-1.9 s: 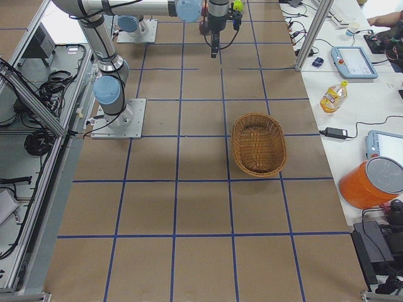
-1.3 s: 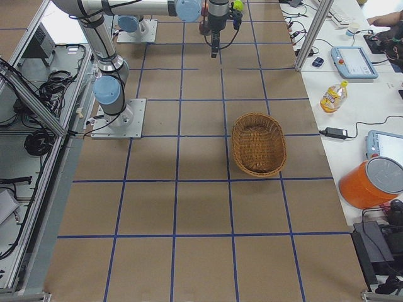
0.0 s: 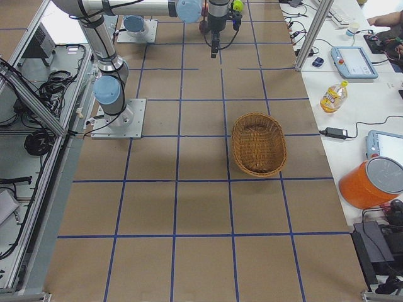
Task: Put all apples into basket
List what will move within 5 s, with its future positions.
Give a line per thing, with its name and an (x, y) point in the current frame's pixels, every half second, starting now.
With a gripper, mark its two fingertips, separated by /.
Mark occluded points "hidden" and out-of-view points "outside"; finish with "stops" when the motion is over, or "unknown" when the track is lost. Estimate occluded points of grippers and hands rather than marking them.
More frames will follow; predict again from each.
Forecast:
dark red apple: (205, 28) (207, 27) (208, 27) (214, 37) (220, 47) (221, 54) (222, 61) stops
robot's left gripper: (210, 17)/(207, 25) (206, 22)/(203, 29) (208, 23)/(208, 30) (215, 30)/(217, 36) (219, 49)/(221, 56) (219, 57)/(221, 64) (221, 43)/(224, 51) (222, 8)/(222, 16) outside outside/(204, 1) (207, 0)/(204, 7)
robot's right gripper: (213, 45)/(213, 58) (213, 45)/(213, 58) (212, 46)/(212, 59) (212, 47)/(212, 59) (212, 46)/(212, 59) (212, 46)/(212, 59) (213, 48)/(213, 61) (216, 48)/(216, 61) (223, 46)/(225, 58) (225, 50)/(226, 62) (224, 55)/(226, 66)

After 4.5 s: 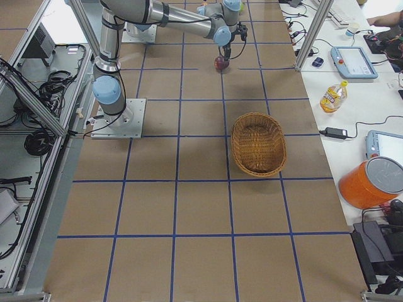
dark red apple: (222, 64) (222, 64) (222, 64) (222, 64) (222, 64) (227, 64) (237, 69) (250, 100) (254, 120) (258, 140) (261, 155)
red-yellow apple: (205, 10) (205, 10) (205, 10) (206, 10) (212, 8) (217, 11) (220, 17) hidden hidden hidden (222, 64)
robot's left gripper: outside/(204, 1) outside/(204, 6) (206, 4)/(203, 10) (206, 6)/(203, 13) (210, 5)/(208, 11) (218, 7)/(217, 14) (220, 21)/(220, 28) (220, 44)/(224, 50) (219, 58)/(224, 64) (218, 55)/(225, 63) (225, 25)/(230, 32)
robot's right gripper: (225, 50)/(226, 61) (225, 55)/(226, 66) (222, 56)/(223, 68) (221, 57)/(222, 69) (219, 59)/(220, 70) (221, 58)/(222, 68) (236, 67)/(234, 77) (247, 97)/(244, 109) (244, 128)/(244, 140) (250, 147)/(250, 159) (258, 154)/(258, 166)

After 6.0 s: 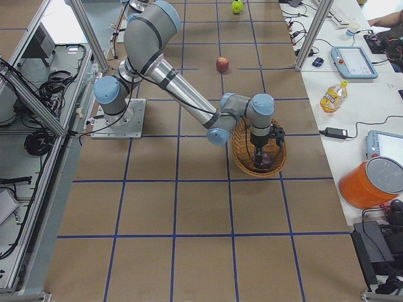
red-yellow apple: (222, 64) hidden hidden (222, 65) (222, 65) (222, 65) (224, 64) (227, 62) (240, 79) (256, 102) (259, 124)
robot's left gripper: outside outside/(238, 1) outside/(236, 5) (235, 1)/(233, 8) (235, 2)/(234, 8) (234, 1)/(233, 6) (230, 5)/(230, 9) (229, 11)/(231, 17) (226, 22)/(228, 28) (225, 45)/(228, 52) (215, 62)/(219, 68)
robot's right gripper: (255, 141)/(255, 156) (248, 107)/(248, 122) (242, 69)/(239, 82) (231, 54)/(227, 65) (227, 54)/(223, 64) (224, 55)/(221, 65) (222, 59)/(219, 69) (227, 59)/(225, 67) (247, 65)/(243, 73) (258, 95)/(256, 106) (259, 122)/(258, 134)

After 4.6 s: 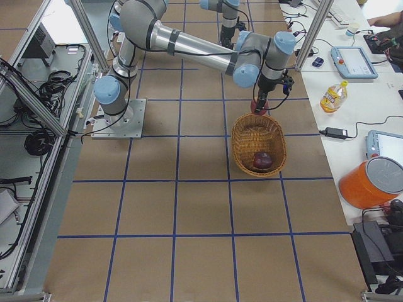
red-yellow apple: (259, 106) (259, 128) (258, 139) (256, 143) (257, 145) (258, 147) stops
green apple: hidden (219, 66) (219, 66) (219, 66) (219, 66) (219, 66) (219, 66) (219, 66) (219, 66) (219, 66) (229, 71)
robot's left gripper: (223, 50)/(227, 57) (214, 62)/(218, 68) (215, 55)/(219, 63) (211, 29)/(216, 37) outside/(204, 6) outside outside stops
robot's right gripper: (258, 101)/(257, 112) (259, 126)/(258, 138) (256, 136)/(256, 148) (255, 137)/(254, 151) (253, 118)/(252, 132) (242, 68)/(243, 81) (226, 49)/(228, 61) (220, 56)/(222, 67) (219, 58)/(220, 69) (217, 60)/(219, 71) (220, 65)/(222, 73)

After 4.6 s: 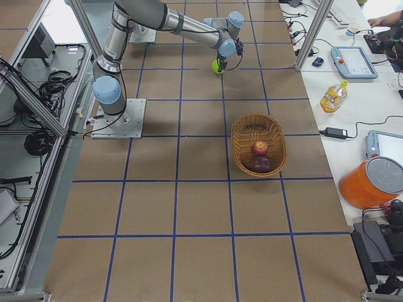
green apple: (219, 66) (231, 72) (243, 78) (251, 87) (252, 100) (250, 115) (248, 129) (247, 132) stops
robot's right gripper: (217, 61)/(219, 71) (222, 64)/(223, 72) (241, 67)/(241, 76) (253, 94)/(255, 104) (253, 117)/(254, 128) (251, 124)/(252, 135) (252, 123)/(253, 137) (249, 99)/(251, 113) (229, 53)/(230, 66) (210, 45)/(210, 57) (211, 48)/(211, 62)

